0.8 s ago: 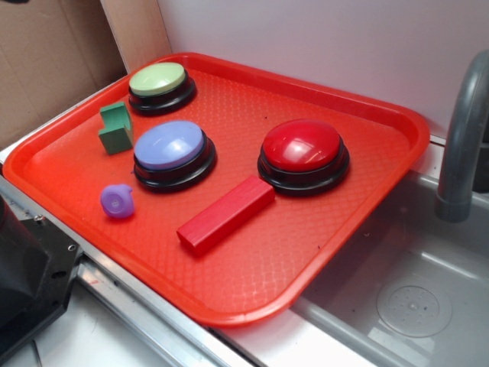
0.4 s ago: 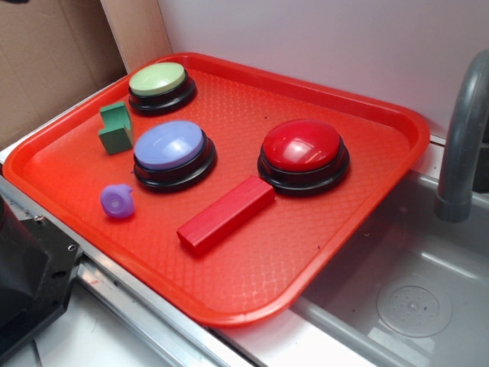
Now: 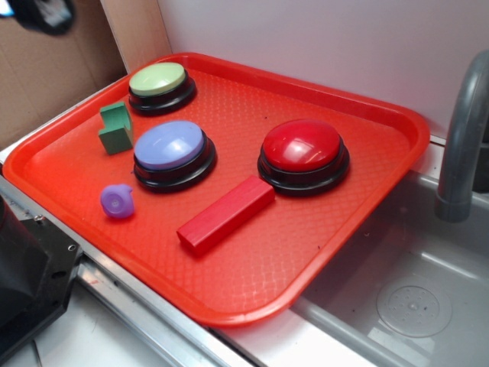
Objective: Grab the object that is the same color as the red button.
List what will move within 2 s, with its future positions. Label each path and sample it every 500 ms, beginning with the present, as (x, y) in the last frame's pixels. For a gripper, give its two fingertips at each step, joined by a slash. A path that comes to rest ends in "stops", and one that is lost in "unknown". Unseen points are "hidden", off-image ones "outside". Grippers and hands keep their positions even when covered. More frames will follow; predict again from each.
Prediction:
robot's right gripper: (29, 30)/(72, 43) (149, 123)/(200, 144) (204, 202)/(253, 224) (213, 226)/(261, 252) (216, 229)/(250, 245)

